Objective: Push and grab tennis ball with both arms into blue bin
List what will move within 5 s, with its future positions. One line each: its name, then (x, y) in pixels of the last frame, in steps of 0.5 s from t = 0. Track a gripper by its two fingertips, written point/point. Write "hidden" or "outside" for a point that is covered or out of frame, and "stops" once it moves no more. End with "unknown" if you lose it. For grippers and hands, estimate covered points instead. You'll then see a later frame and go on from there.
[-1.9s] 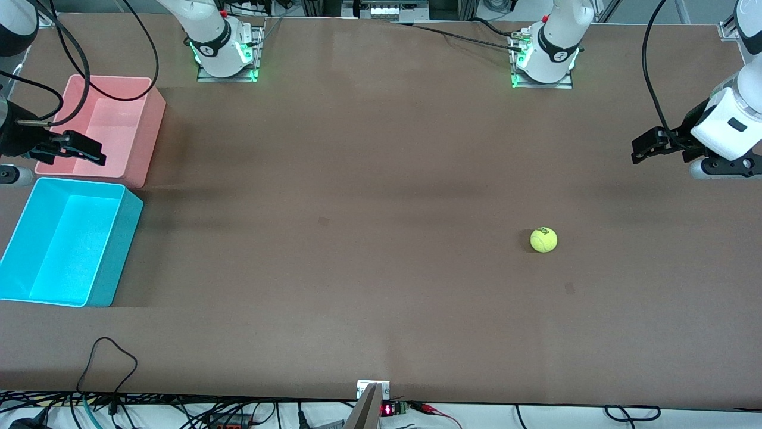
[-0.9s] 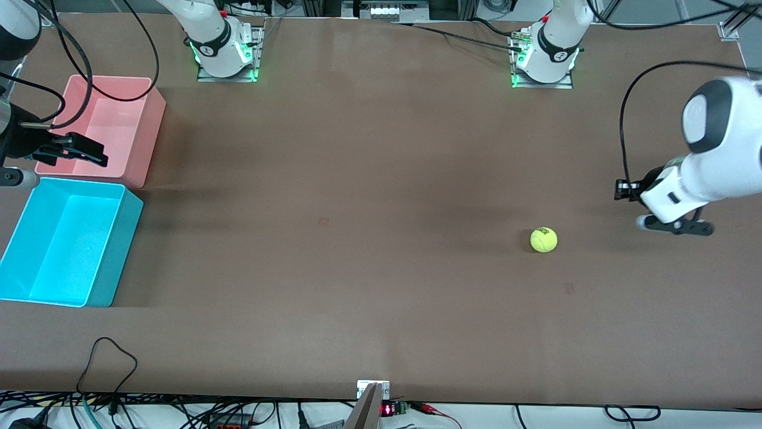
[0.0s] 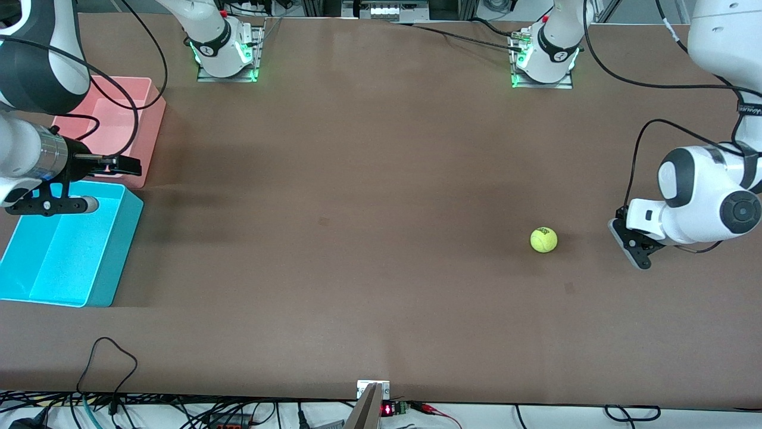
yellow tennis ball: (543, 240) (531, 238) (518, 236) (450, 227) (364, 216) (294, 207) (241, 199) (202, 192) hidden hidden (181, 181)
robot's left gripper: (616, 233)/(616, 233) (608, 244)/(608, 244) (570, 243)/(570, 244) (509, 244)/(509, 245) (566, 254)/(567, 255) (583, 251)/(591, 271) (585, 253)/(609, 290) (602, 266)/(645, 284) (636, 259)/(683, 263) (659, 228)/(705, 225) (659, 193)/(705, 190)
robot's right gripper: (94, 172)/(137, 171) (93, 171)/(136, 170) (92, 170)/(135, 170) (94, 170)/(137, 170) (136, 177)/(174, 174) (182, 184)/(214, 177) (178, 186)/(201, 166) (188, 200)/(209, 178) (189, 204)/(209, 183) (180, 200)/(200, 178) (167, 192)/(186, 168)

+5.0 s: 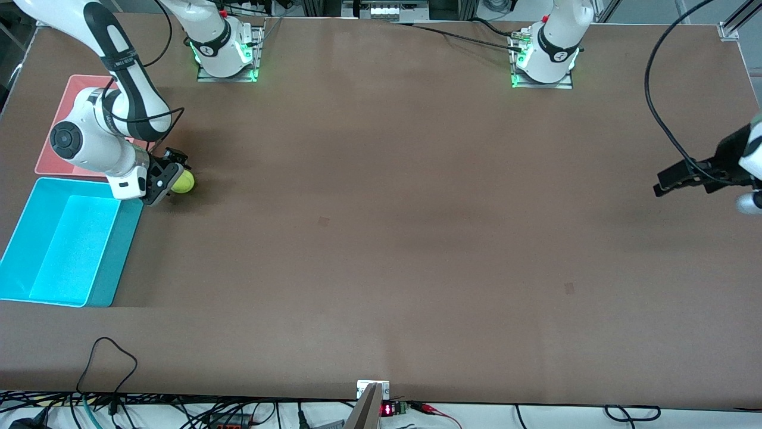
yellow tennis ball: (181, 181) (181, 180) (179, 182) (153, 191) (127, 199) (106, 203) (95, 198) (85, 193) stops
robot's left gripper: (658, 192)/(704, 189) (646, 172)/(691, 170) stops
robot's right gripper: (167, 192)/(186, 168) (172, 194)/(190, 171) (173, 193)/(188, 175) (169, 197)/(184, 183) (138, 215)/(160, 206) (79, 200)/(104, 199) (72, 195)/(95, 196) (78, 195)/(100, 196) (68, 196)/(100, 198) (53, 206)/(87, 209) (27, 203)/(69, 202)

